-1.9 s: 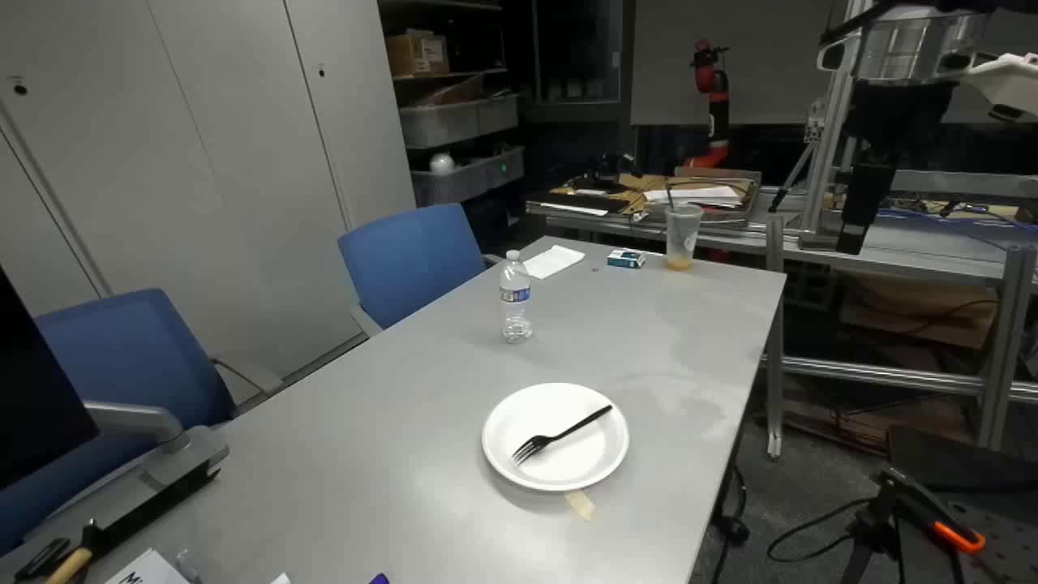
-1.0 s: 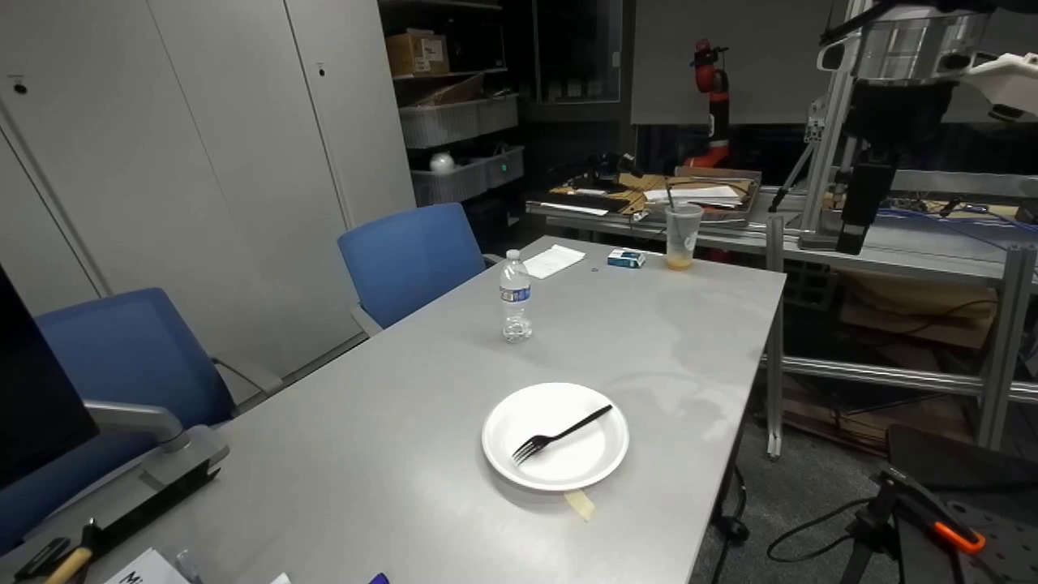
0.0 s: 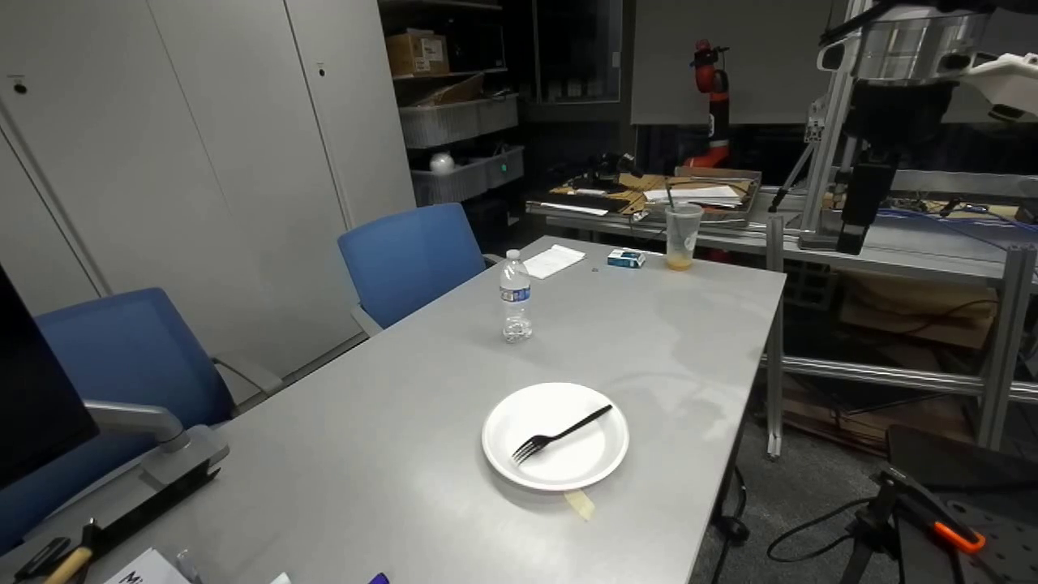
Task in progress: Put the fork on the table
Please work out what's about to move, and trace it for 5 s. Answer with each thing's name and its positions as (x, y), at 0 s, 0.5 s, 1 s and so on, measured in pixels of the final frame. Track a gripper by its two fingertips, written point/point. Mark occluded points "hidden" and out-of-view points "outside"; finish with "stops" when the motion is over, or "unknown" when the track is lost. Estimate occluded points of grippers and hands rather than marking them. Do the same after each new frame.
gripper: (860, 220)/(848, 248) (859, 221)/(847, 249) (825, 228)/(811, 251) (795, 236)/(778, 258) (795, 236)/(778, 258) (794, 236)/(777, 259) (774, 251)/(761, 274) (739, 269)/(736, 301) (735, 272)/(733, 304) (724, 268)/(726, 303) (675, 278)/(686, 320)

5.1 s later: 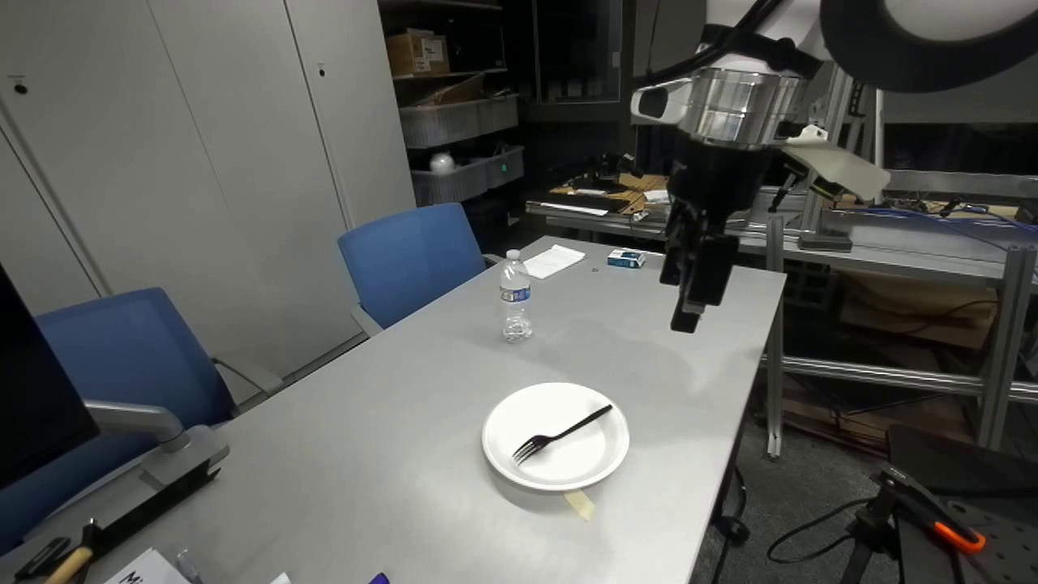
gripper: (669, 282)/(681, 325) (635, 310)/(647, 358) (632, 314)/(645, 362) (609, 330)/(629, 380) (583, 361)/(603, 411) (570, 383)/(586, 433) (564, 397)/(580, 448) (565, 405)/(583, 453) (572, 401)/(590, 446) (576, 411)/(594, 455) (575, 420)/(586, 446)

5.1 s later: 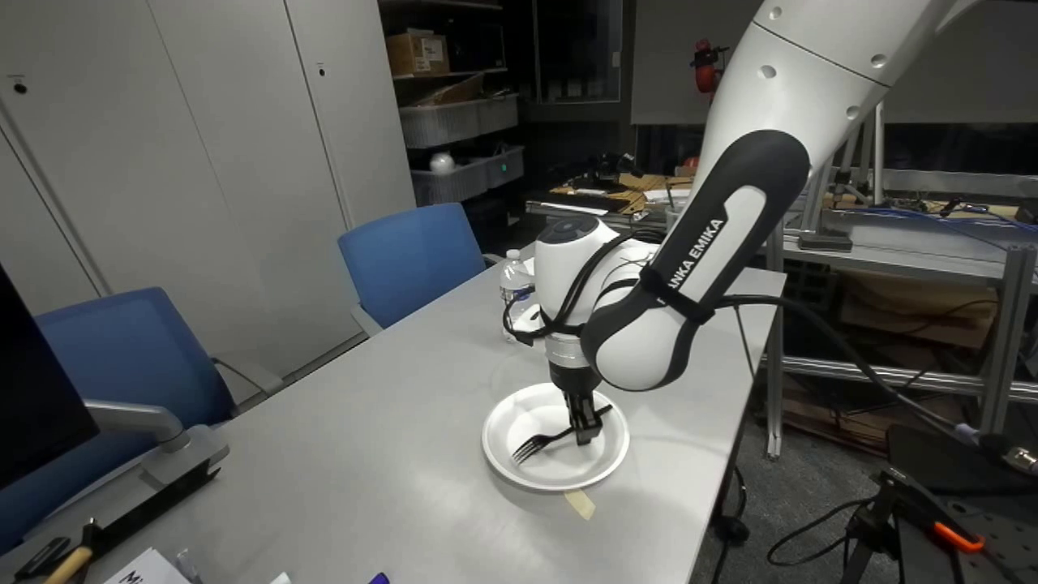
black plastic fork: (560, 435) (560, 428) (553, 399) (567, 367) (583, 367) (600, 367) (612, 368) (613, 371) stops
gripper: (576, 423)/(584, 442) (578, 425)/(580, 431) (567, 396)/(569, 401) (584, 365)/(585, 370) (611, 350)/(612, 354) (621, 362)/(621, 367) (626, 373)/(625, 377) (629, 376)/(626, 382) (631, 364)/(618, 389) (628, 348)/(609, 382) (615, 319)/(594, 352)

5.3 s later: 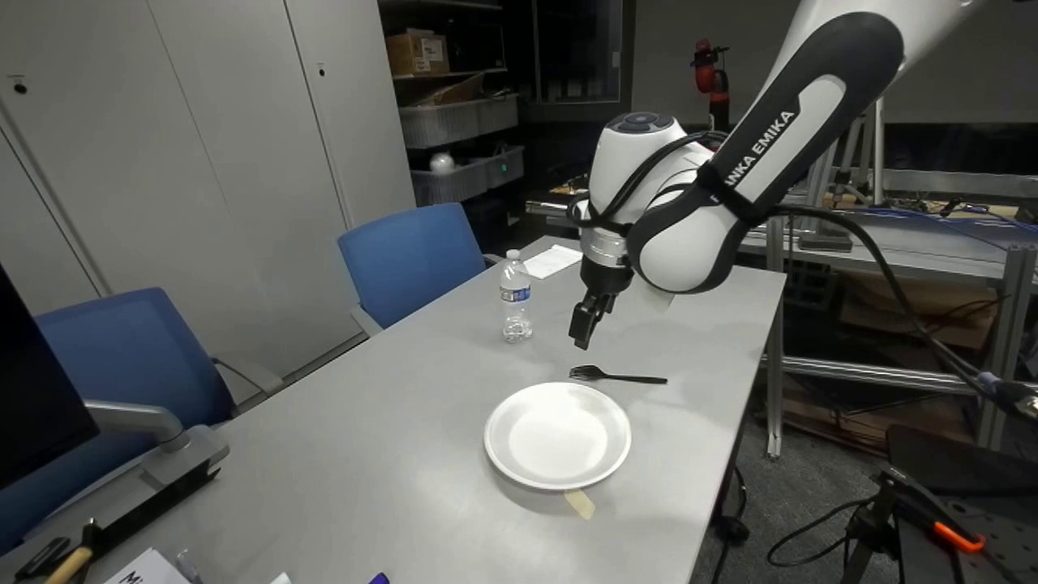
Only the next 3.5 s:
gripper: (604, 312)/(582, 345) (601, 299)/(579, 334) (614, 293)/(590, 329) stops

